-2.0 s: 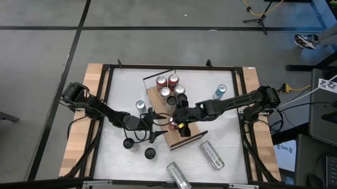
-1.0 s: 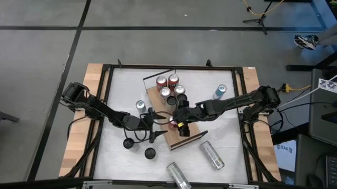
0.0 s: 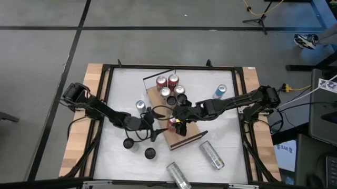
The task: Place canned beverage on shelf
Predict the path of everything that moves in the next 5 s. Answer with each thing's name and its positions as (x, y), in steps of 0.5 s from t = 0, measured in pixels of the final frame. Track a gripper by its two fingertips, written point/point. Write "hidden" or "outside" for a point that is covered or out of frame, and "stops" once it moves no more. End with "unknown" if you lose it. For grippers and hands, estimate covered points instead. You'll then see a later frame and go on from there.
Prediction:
red soda can: (172, 124) (172, 124) (172, 124) (172, 124) (172, 125) (173, 126) (173, 127) (170, 122) (159, 106) (152, 92) (148, 87)
robot's left gripper: (166, 117)/(168, 129) (168, 119)/(171, 130) (174, 118)/(177, 130) (174, 119)/(177, 129) (174, 119)/(177, 128) (175, 120)/(177, 130) (176, 123)/(177, 134) (175, 119)/(175, 130) (162, 103)/(163, 114) (155, 89)/(157, 99) (150, 83)/(152, 92)
robot's right gripper: (172, 125)/(175, 115) (172, 125)/(175, 115) (172, 125)/(175, 115) (172, 126)/(175, 115) (172, 126)/(175, 116) (172, 127)/(175, 115) (174, 131)/(174, 116) (178, 127)/(177, 112) (177, 124)/(177, 107) stops

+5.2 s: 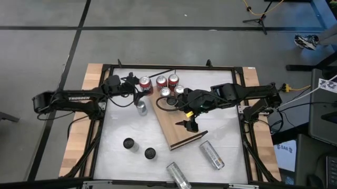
red soda can: (146, 86) (144, 90) (144, 93) (144, 95) (144, 93) (144, 88) (150, 89) (151, 88) (151, 90) (152, 96) (151, 92)
slim light blue can: (142, 108) (142, 108) (141, 109) (141, 111) (140, 113) (140, 113) (140, 113) (140, 113) (140, 115) (136, 119) (136, 119)
robot's left gripper: (148, 82)/(150, 91) (146, 88)/(148, 96) (146, 89)/(147, 97) (147, 93)/(148, 101) (146, 88)/(148, 96) (146, 84)/(148, 92) (152, 86)/(154, 94) (152, 86)/(155, 94) (153, 88)/(155, 96) (153, 93)/(155, 101) (152, 88)/(155, 96)

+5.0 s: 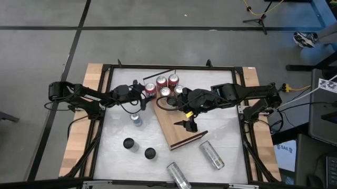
robot's left gripper: (152, 88)/(155, 96) (152, 88)/(155, 96) (153, 89)/(157, 97) (153, 89)/(157, 98) (152, 88)/(157, 98) (152, 87)/(157, 98) (152, 86)/(157, 97) (152, 84)/(156, 95) (152, 81)/(157, 92) (149, 76)/(154, 87) (145, 74)/(148, 86)
robot's right gripper: (174, 123)/(173, 106) (174, 123)/(173, 106) (174, 123)/(173, 106) (174, 123)/(173, 106) (174, 123)/(173, 106) (174, 123)/(173, 106) (174, 123)/(173, 106) (174, 123)/(173, 106) (174, 123)/(173, 106) (174, 122)/(173, 104) (173, 115)/(174, 98)

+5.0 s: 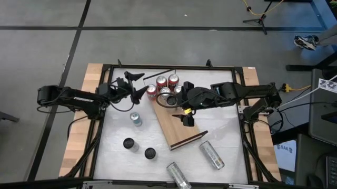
robot's left gripper: (145, 74)/(148, 86) (153, 78)/(156, 90) (152, 73)/(157, 84) (149, 80)/(156, 89) (149, 82)/(156, 91) (148, 84)/(155, 93) (147, 86)/(153, 95) (145, 83)/(152, 92) (146, 83)/(154, 92) (147, 84)/(155, 92) (149, 85)/(156, 93)

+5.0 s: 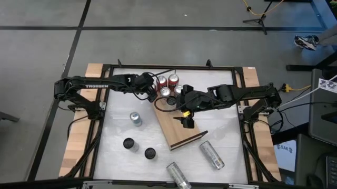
robot's left gripper: (149, 85)/(156, 93) (150, 85)/(155, 92) (151, 85)/(155, 92) (151, 86)/(156, 93) (150, 85)/(156, 94) (151, 84)/(157, 93) (149, 79)/(156, 89) (152, 90)/(156, 99) (152, 99)/(156, 107) (153, 97)/(156, 101) (152, 92)/(154, 95)

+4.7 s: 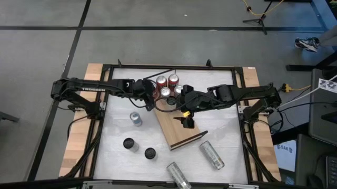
robot's left gripper: (153, 95)/(155, 98) (152, 91)/(154, 94) (153, 93)/(155, 95) (156, 103)/(157, 106) (160, 114)/(161, 118) (161, 118)/(161, 122) stops
robot's right gripper: (174, 117)/(174, 100) (174, 117)/(174, 100) (174, 117)/(174, 100) (185, 122)/(185, 106) (203, 117)/(206, 100) (218, 95)/(226, 81) (222, 83)/(234, 74) (219, 86)/(229, 79) (219, 88)/(229, 80) (218, 94)/(227, 87) (216, 94)/(225, 87)

